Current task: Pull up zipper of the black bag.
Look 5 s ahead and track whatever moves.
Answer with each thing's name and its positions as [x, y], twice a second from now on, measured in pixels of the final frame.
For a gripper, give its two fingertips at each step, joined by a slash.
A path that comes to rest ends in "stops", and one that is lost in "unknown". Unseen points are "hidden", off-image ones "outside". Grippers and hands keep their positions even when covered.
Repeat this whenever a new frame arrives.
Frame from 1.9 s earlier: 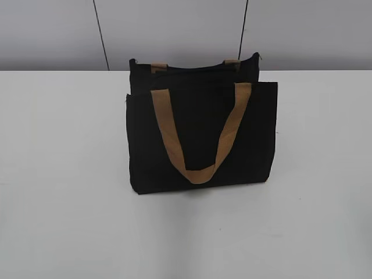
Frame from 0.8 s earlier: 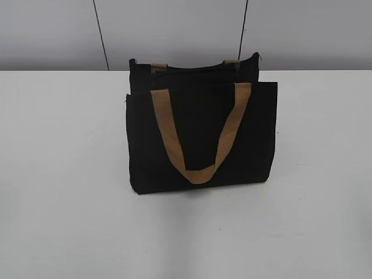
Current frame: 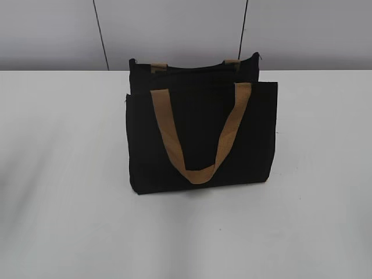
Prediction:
metal zipper pull with ring: hidden hidden hidden hidden hidden hidden hidden hidden [118, 91] [119, 80] [121, 64]
robot's left gripper: outside [25, 77]/[49, 80] [80, 118]/[99, 124] [113, 130]/[128, 141] [127, 138]/[140, 149] [134, 138]/[146, 148] [138, 131]/[147, 138] [141, 132]/[141, 132] [130, 119]/[130, 119] [123, 108]/[123, 108] [114, 84]/[114, 84]

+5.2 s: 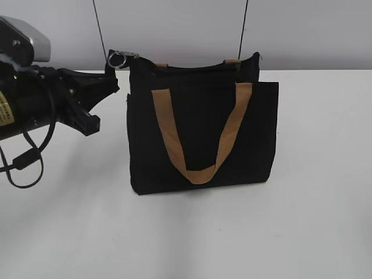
metal zipper pull with ring: [121, 59] [130, 66] [139, 73] [142, 72] [141, 72] [141, 71] [144, 67] [145, 66] [146, 64] [150, 74] [154, 79]
robot's left gripper: [113, 81]/[113, 81] [104, 62]/[104, 62] [105, 47]/[105, 47] [106, 38]/[106, 38] [106, 37]/[106, 37] [106, 36]/[106, 36] [107, 36]/[107, 36] [107, 36]/[107, 36] [105, 53]/[105, 53] [95, 86]/[95, 86] [87, 101]/[87, 101]
robot's right gripper: outside outside outside [258, 120]/[270, 105] [163, 83]/[174, 70] [137, 93]/[147, 81] [142, 89]/[153, 79] [145, 82]/[151, 78] [151, 74]/[151, 74] [158, 81]/[158, 81] [164, 87]/[164, 87]

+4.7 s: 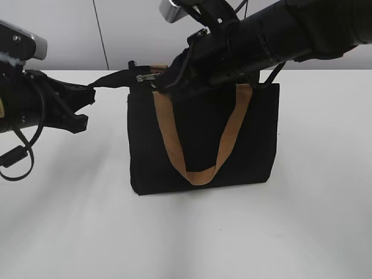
metal zipper pull with ring: [152, 78] [155, 80] [166, 79] [179, 77] [198, 76] [216, 76] [234, 76] stops
robot's left gripper: [90, 94]/[90, 94] [83, 103]/[83, 103] [77, 105]/[77, 105] [73, 108]/[73, 108] [73, 107]/[74, 107] [75, 105]/[75, 105] [44, 103]/[62, 106] [8, 135]/[35, 134] outside outside outside
robot's right gripper: [161, 85]/[161, 85] [164, 88]/[164, 88] [168, 78]/[168, 78] [190, 81]/[190, 81] [240, 68]/[240, 68] [257, 69]/[257, 69] [256, 61]/[270, 53] [234, 82]/[249, 73] [270, 104]/[286, 93] outside outside

